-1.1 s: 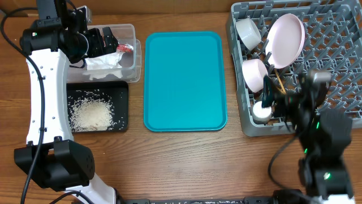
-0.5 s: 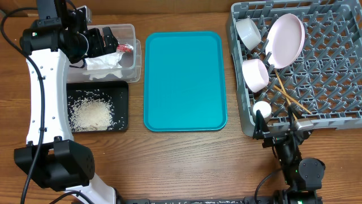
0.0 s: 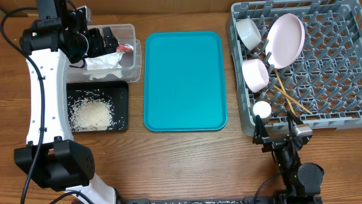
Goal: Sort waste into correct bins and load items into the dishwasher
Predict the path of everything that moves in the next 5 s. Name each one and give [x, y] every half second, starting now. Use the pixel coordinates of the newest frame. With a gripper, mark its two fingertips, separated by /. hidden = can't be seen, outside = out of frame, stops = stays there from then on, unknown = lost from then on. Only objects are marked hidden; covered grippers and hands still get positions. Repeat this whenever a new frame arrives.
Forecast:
robot's left gripper: [91, 51]/[117, 43] [91, 51]/[117, 43] [91, 51]/[117, 43] [89, 47]/[118, 41] [59, 50]/[98, 47] [75, 97]/[110, 94] [85, 115]/[117, 112] [92, 122]/[122, 119] stops

